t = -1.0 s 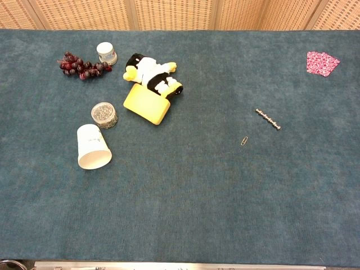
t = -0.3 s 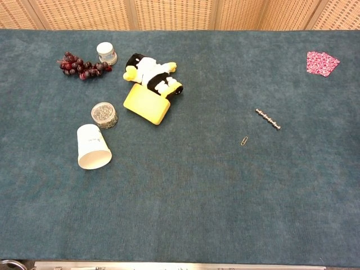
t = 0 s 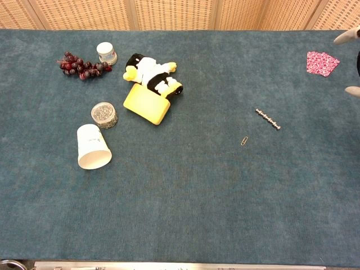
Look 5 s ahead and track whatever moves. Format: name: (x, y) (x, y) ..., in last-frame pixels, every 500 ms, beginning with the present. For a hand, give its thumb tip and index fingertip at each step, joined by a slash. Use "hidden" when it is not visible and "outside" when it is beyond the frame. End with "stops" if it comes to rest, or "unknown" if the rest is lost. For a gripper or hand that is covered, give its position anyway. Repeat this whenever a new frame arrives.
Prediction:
robot hand: (346, 89)/(335, 42) (293, 111)/(279, 80) (277, 123)/(265, 97) (272, 130)/(262, 109) (264, 131)/(255, 116) (260, 118)/(256, 112) (260, 125)/(257, 117) (258, 126)/(255, 118) (256, 128)/(253, 121) (255, 128)/(253, 121) (253, 126)/(252, 119)

